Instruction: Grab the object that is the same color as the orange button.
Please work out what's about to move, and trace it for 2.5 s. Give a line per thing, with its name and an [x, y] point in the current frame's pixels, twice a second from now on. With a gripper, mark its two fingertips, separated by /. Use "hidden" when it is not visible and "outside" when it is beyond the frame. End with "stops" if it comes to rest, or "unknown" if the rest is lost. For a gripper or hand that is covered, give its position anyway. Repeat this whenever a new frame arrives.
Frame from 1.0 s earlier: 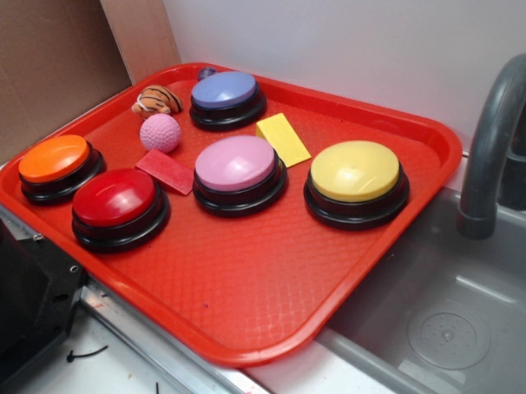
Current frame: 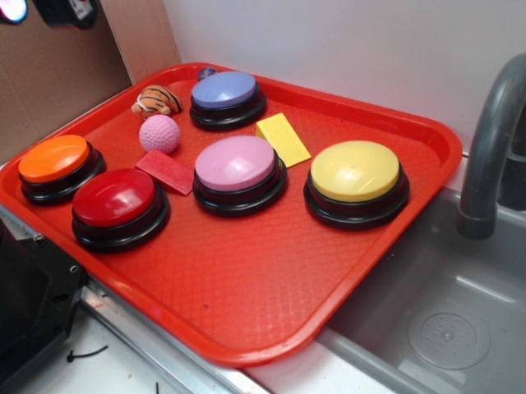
orange striped plush tiger: [157, 101] [157, 101] [157, 101] [150, 95] [143, 89] [135, 82]
robot's right gripper: [29, 24]/[84, 24] [72, 58]/[131, 51] [102, 83]/[155, 69] [115, 108]/[166, 95] [126, 112]/[161, 102] [128, 99]/[160, 94]

